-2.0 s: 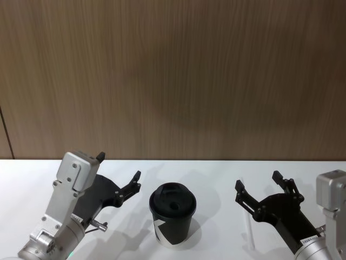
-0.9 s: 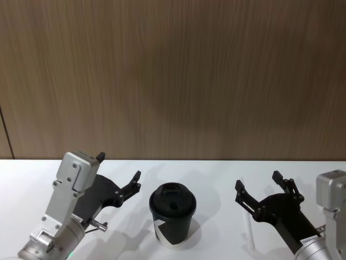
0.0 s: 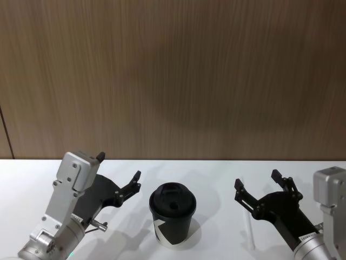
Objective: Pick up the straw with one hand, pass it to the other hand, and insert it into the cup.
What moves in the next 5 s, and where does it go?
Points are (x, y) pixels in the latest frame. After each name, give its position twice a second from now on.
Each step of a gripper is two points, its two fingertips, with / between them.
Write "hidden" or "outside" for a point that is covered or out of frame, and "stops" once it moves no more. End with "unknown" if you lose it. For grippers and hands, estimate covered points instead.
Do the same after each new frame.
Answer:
robot's right gripper: (239, 181)/(275, 172) (234, 178)/(268, 170) (232, 175)/(266, 170) (228, 181)/(261, 174) (227, 188)/(260, 183) (233, 195)/(266, 191) (233, 204)/(266, 197) (231, 212)/(264, 206) (231, 215)/(264, 211) (230, 218)/(263, 214) (229, 222)/(262, 217)

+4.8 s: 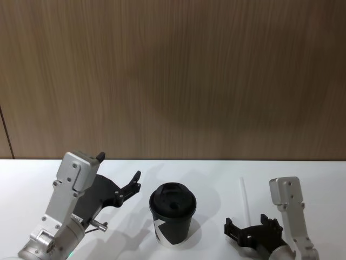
white straw: (247, 213) (247, 213) (247, 213) (245, 213) (241, 211) (243, 207) (249, 187) (256, 164) (257, 144) (247, 135) (229, 136)
robot's right gripper: (229, 221)/(262, 216) (229, 223)/(262, 219) (233, 223)/(260, 220) (241, 223)/(253, 221) (247, 223)/(248, 223) (249, 221)/(250, 220) (257, 204)/(258, 204) (265, 186)/(266, 185) (269, 169)/(270, 168) (265, 162)/(266, 161) (251, 170)/(252, 169)

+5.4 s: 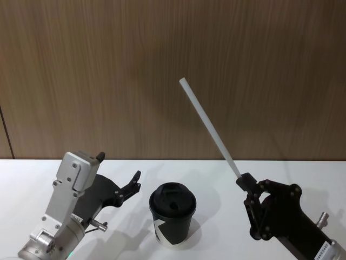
robot's left gripper: (103, 153)/(138, 172) (103, 154)/(138, 172) (109, 146)/(143, 167) (123, 137)/(155, 161) (142, 134)/(171, 161) (171, 131)/(194, 160) (191, 121)/(211, 151) (182, 123)/(199, 154) (184, 128)/(199, 160) (193, 125)/(208, 158) (201, 121)/(217, 153)

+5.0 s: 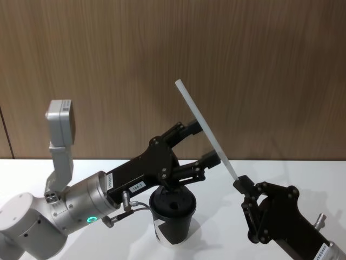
white straw: (212, 138) (213, 136) (213, 134) (214, 133) (214, 134) (214, 134) (215, 136) (216, 138) (216, 141) (216, 144) (216, 147)
robot's left gripper: (201, 121)/(217, 153) (207, 119)/(223, 150) (209, 117)/(225, 148) (213, 121)/(224, 141) (215, 128)/(218, 135) (214, 130)/(216, 134) (214, 132)/(215, 133) (215, 133)/(215, 134) (217, 135)/(218, 136) (218, 136)/(219, 137) (217, 139)/(217, 140)
robot's right gripper: (240, 179)/(242, 178) (240, 179)/(242, 178) (240, 179)/(242, 178) (240, 179)/(242, 178) (240, 179)/(242, 178) (240, 179)/(242, 178) (240, 179)/(242, 178) (240, 179)/(242, 178) (240, 179)/(242, 177) (230, 185)/(246, 166) (223, 195)/(253, 158)

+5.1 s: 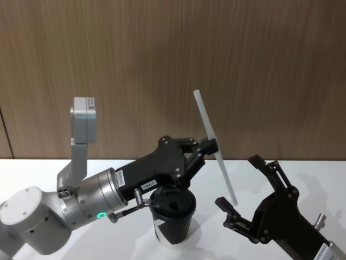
white straw: (216, 148) (199, 151) (182, 146) (176, 144) (173, 146) (172, 149) (173, 151) (174, 152) (176, 152) (177, 154) (176, 157)
robot's left gripper: (215, 140)/(216, 141) (200, 144)/(200, 145) (181, 138)/(182, 139) (175, 135)/(176, 136) (173, 139)/(174, 140) (173, 142)/(174, 143) (173, 143)/(174, 144) (175, 144)/(176, 145) (177, 145)/(177, 146) (178, 147)/(178, 148) (177, 149)/(178, 150)

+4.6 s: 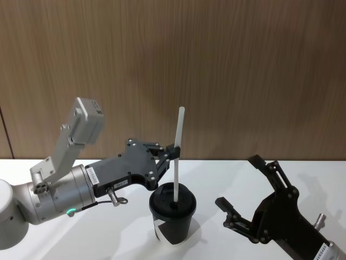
white straw: (177, 154) (176, 157) (174, 158) (176, 158) (178, 159) (176, 179) (179, 193) (182, 197) stops
robot's left gripper: (178, 147)/(179, 148) (177, 150)/(177, 151) (175, 150)/(176, 151) (176, 149)/(177, 150) (179, 150)/(180, 151) (180, 145)/(187, 156) (177, 138)/(193, 164) (172, 134)/(194, 166) (157, 121)/(181, 153) (134, 114)/(163, 142) (110, 116)/(144, 140)

